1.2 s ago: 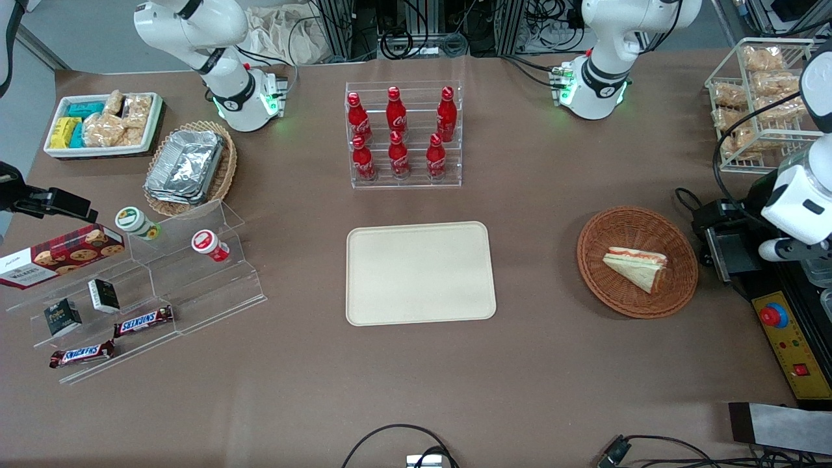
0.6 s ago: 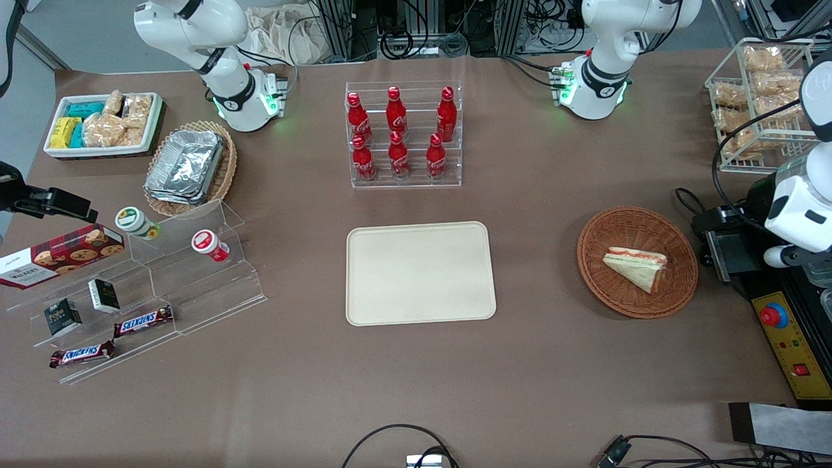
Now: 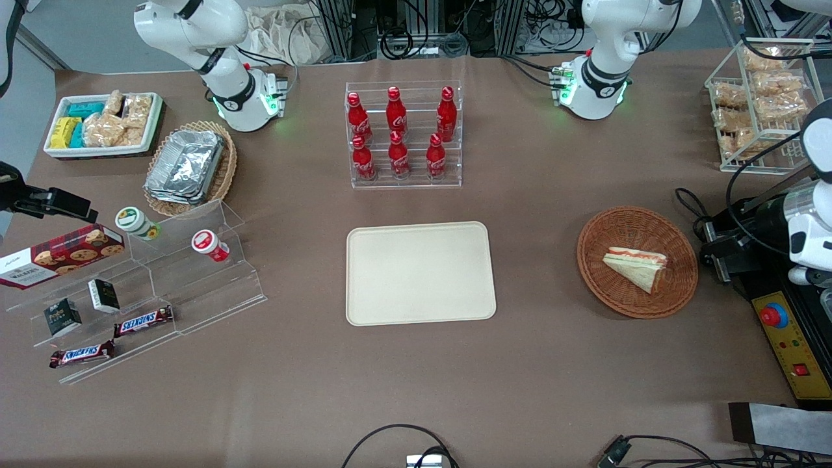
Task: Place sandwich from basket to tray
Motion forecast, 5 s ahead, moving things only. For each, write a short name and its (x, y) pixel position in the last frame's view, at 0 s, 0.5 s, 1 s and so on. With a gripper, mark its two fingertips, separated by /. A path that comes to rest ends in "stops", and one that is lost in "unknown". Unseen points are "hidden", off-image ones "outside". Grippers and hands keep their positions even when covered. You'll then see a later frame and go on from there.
wrapped triangular sandwich: (637, 268) (637, 268) (637, 268) (637, 268) (637, 268) (658, 259) (679, 249) (684, 241) (633, 238) hidden hidden
gripper: (707, 248)/(740, 227) (682, 263)/(709, 241) (666, 274)/(692, 251) (653, 282)/(678, 259) (643, 278)/(667, 255) (640, 271)/(652, 260) (667, 268)/(678, 261) (700, 242)/(710, 240) (617, 239)/(628, 239) (506, 257)/(515, 257) (476, 280)/(485, 280)

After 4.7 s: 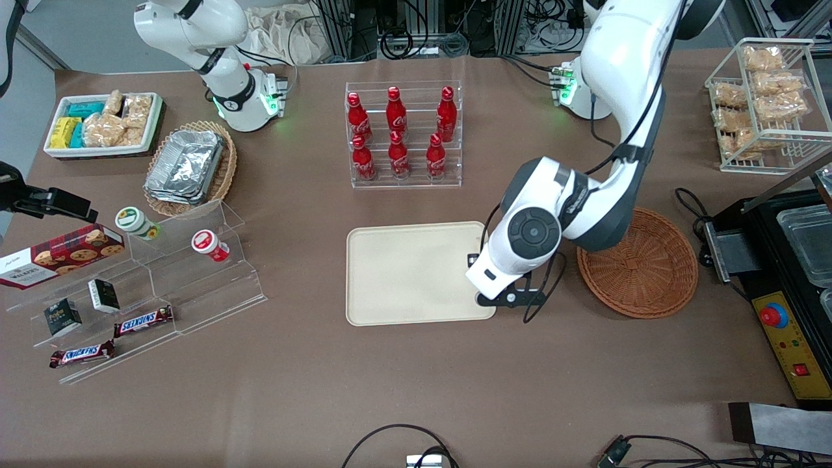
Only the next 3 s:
gripper: (490, 267)/(499, 266) (469, 281)/(477, 281) (470, 274)/(480, 274) (481, 256)/(517, 255) (569, 233)/(614, 225) (662, 214)/(711, 209) (708, 235)/(758, 232)

